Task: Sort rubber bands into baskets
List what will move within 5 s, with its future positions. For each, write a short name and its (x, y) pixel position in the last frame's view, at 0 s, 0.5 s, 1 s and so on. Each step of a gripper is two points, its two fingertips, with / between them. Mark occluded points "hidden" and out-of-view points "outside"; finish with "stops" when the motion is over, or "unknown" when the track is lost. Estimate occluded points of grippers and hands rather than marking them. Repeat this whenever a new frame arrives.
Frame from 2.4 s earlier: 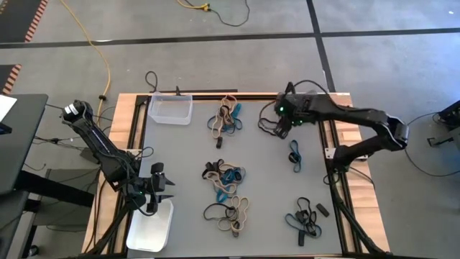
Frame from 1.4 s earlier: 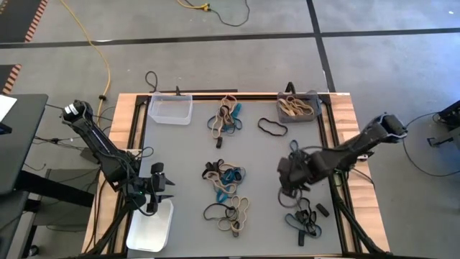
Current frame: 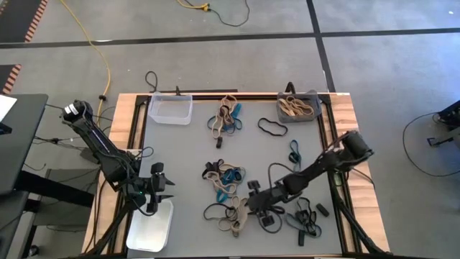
tan rubber band: (239, 214) (241, 208) (243, 201) (244, 170) (257, 130) (286, 113) (293, 105) (294, 106) (293, 106) (293, 106) hidden
robot's right gripper: (248, 214)/(245, 206) (248, 206)/(248, 206) (245, 189)/(244, 189) (244, 155)/(244, 154) (259, 111)/(259, 111) (286, 92)/(286, 91) (305, 87)/(306, 86) (308, 91)/(309, 90) (307, 105)/(307, 104) (299, 105)/(305, 101) (260, 117)/(265, 110)

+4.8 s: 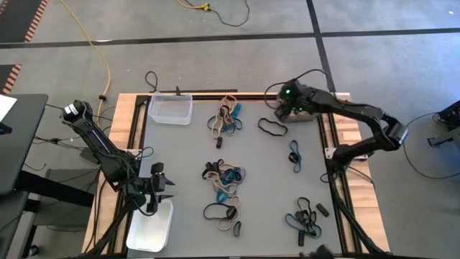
tan rubber band: (226, 114) (226, 114) (226, 114) (226, 114) (226, 114) (225, 114) (225, 109) (238, 99) (289, 103) (292, 106) (293, 107)
robot's right gripper: (278, 108)/(285, 102) (246, 125)/(249, 118) (231, 123)/(233, 117) (227, 124)/(229, 118) (228, 126)/(230, 120) (230, 124)/(231, 123) (228, 114)/(228, 114) (239, 99)/(239, 99) (280, 87)/(280, 87) (300, 93)/(300, 93) (297, 103)/(298, 102)

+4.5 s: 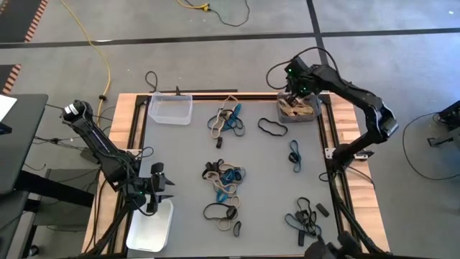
tan rubber band: (220, 182) (220, 182) (220, 182) (220, 182) (220, 182) (220, 182) (220, 182) (219, 181) (219, 181) (230, 166) hidden
robot's right gripper: (300, 93)/(300, 93) (297, 103)/(298, 102) (280, 108)/(284, 104) (247, 119)/(250, 112) (236, 135)/(237, 128) (226, 176)/(224, 169) (220, 191)/(218, 184) (221, 192)/(220, 186) (221, 188)/(221, 188) (229, 161)/(229, 161) (271, 109)/(271, 108)

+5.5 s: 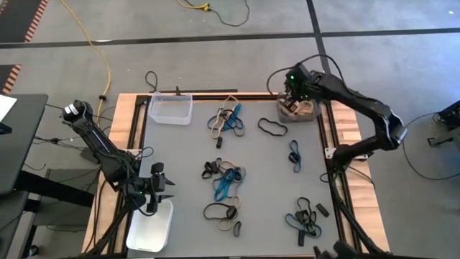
robot's left gripper: (175, 185)/(174, 196) (175, 185)/(174, 196) (175, 185)/(174, 196) (175, 185)/(174, 196) (176, 182)/(175, 193) (185, 164)/(188, 174) (200, 157)/(202, 168) (212, 167)/(211, 177) (212, 166)/(211, 173) (209, 158)/(209, 158) (208, 162)/(208, 162)
robot's right gripper: (295, 94)/(295, 94) (295, 104)/(295, 103) (285, 108)/(288, 105) (285, 108)/(290, 102) (288, 108)/(294, 102) (282, 121)/(287, 113) (268, 150)/(270, 141) (257, 171)/(257, 161) (251, 173)/(252, 163) (248, 168)/(249, 158) (249, 169)/(250, 159)

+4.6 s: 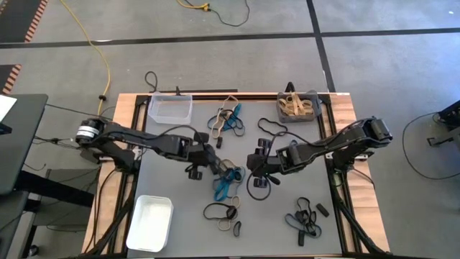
robot's left gripper: (208, 158)/(208, 158) (208, 162)/(207, 163) (207, 158)/(206, 162) (204, 159)/(204, 160) (204, 155)/(204, 155) (203, 156)/(203, 158) (204, 148)/(204, 152) (206, 145)/(207, 151) (206, 140)/(206, 140) (195, 114)/(195, 114) (179, 103)/(179, 103)

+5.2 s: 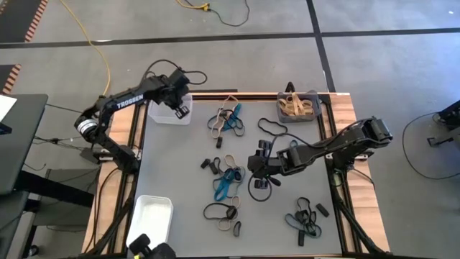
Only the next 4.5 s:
robot's left gripper: (176, 102)/(176, 103) (183, 110)/(187, 115) (200, 149)/(201, 155) (203, 163)/(204, 169) (203, 161)/(205, 167) (203, 156)/(206, 161) (204, 156)/(205, 158) (201, 135)/(201, 135) (183, 108)/(183, 108) (175, 106)/(175, 107)

